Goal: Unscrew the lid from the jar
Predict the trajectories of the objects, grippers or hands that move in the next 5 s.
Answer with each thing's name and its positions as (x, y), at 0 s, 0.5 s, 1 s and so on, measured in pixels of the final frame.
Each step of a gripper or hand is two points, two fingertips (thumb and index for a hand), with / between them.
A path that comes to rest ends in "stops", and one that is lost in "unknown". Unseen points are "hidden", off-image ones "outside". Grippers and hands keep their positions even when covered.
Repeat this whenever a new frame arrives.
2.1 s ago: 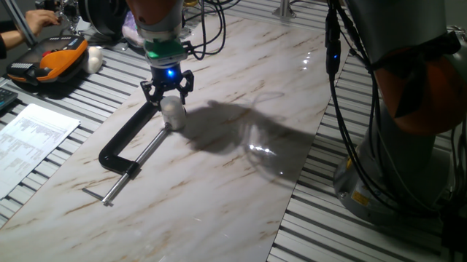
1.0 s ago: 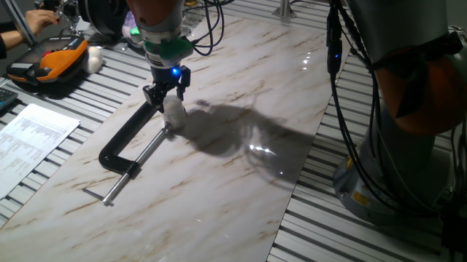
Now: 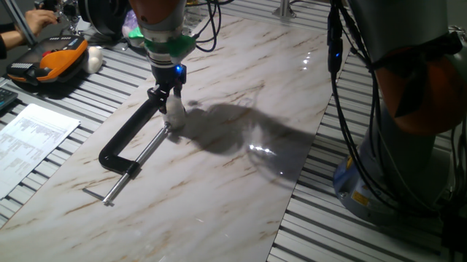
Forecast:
operator's hand: (56, 23)/(59, 19) (56, 23)/(59, 18) (56, 23)/(59, 18) (56, 23)/(59, 18) (56, 23)/(59, 19) (56, 23)/(59, 18) (56, 23)/(58, 18) (56, 23)/(58, 18) (54, 20)/(56, 15) stops
gripper: (163, 110)/(176, 98) (164, 111)/(175, 98) (165, 112)/(174, 98) (166, 112)/(174, 97) (166, 112)/(173, 97) (168, 113)/(171, 98) (168, 113)/(171, 99) (167, 114)/(173, 96) (158, 107)/(170, 87) (154, 99)/(167, 84) (152, 97)/(169, 84)

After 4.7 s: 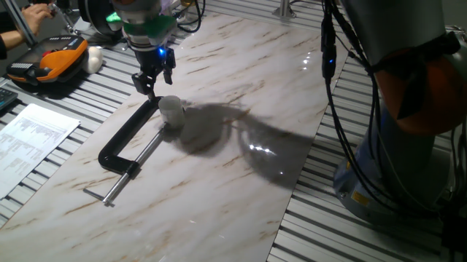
operator's hand: (50, 16)/(50, 9) (53, 17)/(56, 13) (53, 18)/(58, 15) (54, 19)/(59, 16) (55, 20)/(61, 17) (56, 21)/(62, 18) stops
gripper: (153, 98)/(168, 83) (151, 97)/(169, 85) (153, 96)/(169, 89) (155, 96)/(172, 90) (152, 96)/(181, 89) (151, 95)/(182, 91) (151, 93)/(182, 92) (151, 91)/(181, 94) (153, 90)/(180, 96) (155, 88)/(179, 98) (156, 87)/(177, 100)

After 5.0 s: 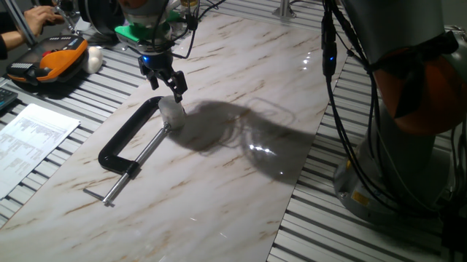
gripper: (156, 88)/(178, 100) (156, 88)/(178, 100) (156, 89)/(178, 101) (157, 91)/(178, 104) (157, 92)/(179, 105) (161, 97)/(179, 108) stops

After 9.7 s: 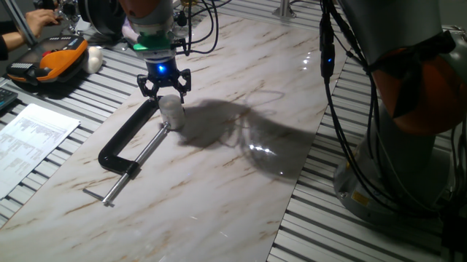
gripper: (159, 103)/(180, 101) (159, 104)/(180, 100) (159, 105)/(180, 99) (160, 106)/(179, 98) (160, 106)/(179, 97) (161, 107)/(178, 97) (162, 108)/(177, 97) (162, 108)/(176, 96) (163, 109)/(175, 96) stops

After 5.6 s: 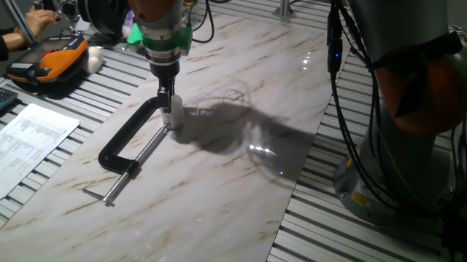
gripper: (167, 110)/(170, 95) (168, 110)/(171, 95) (167, 110)/(170, 95) (168, 111)/(171, 96) (166, 111)/(172, 93) (161, 108)/(173, 86) (156, 104)/(173, 83) (155, 102)/(173, 86) (155, 100)/(173, 88) (157, 99)/(172, 91) (156, 98)/(174, 92)

